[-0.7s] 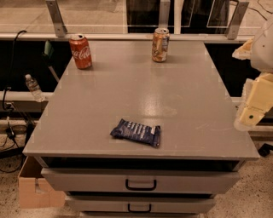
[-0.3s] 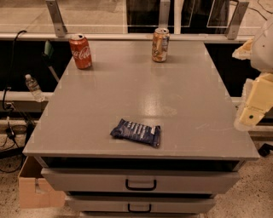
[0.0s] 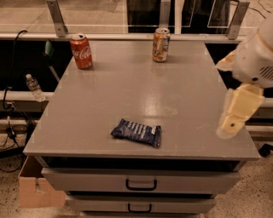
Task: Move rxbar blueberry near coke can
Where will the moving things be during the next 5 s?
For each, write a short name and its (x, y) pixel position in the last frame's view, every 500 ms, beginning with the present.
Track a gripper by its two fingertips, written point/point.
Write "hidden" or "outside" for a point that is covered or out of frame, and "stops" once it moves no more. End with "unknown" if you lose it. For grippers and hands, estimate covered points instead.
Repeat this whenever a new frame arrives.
blue RXBAR snack bar: (136, 133) (136, 133) (136, 133) (137, 132) (138, 129) (138, 125) (145, 116) (160, 98) (160, 86) (146, 83) (124, 73)
robot gripper: (224, 135)/(218, 66) (188, 148)/(183, 85) (163, 153)/(161, 93) (148, 152)/(148, 97) (140, 143)/(141, 105) (133, 134)/(135, 112) (137, 122)/(138, 107) (151, 103)/(152, 89) (152, 92)/(153, 77) (138, 89)/(140, 73) (117, 78)/(119, 64)

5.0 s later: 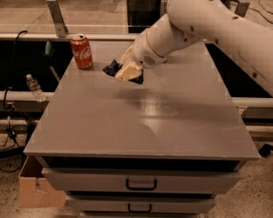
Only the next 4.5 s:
blue RXBAR snack bar: (124, 73) (110, 67) (102, 63) (97, 63) (95, 67) (94, 71) stops
robot gripper: (117, 78)/(119, 64) (103, 72)/(105, 60) (96, 67)/(98, 56) (90, 67)/(93, 56) (87, 69)/(90, 58) (87, 75)/(94, 53) (96, 75)/(111, 38) (116, 74)/(137, 28) (151, 75)/(172, 26) (161, 76)/(186, 27)

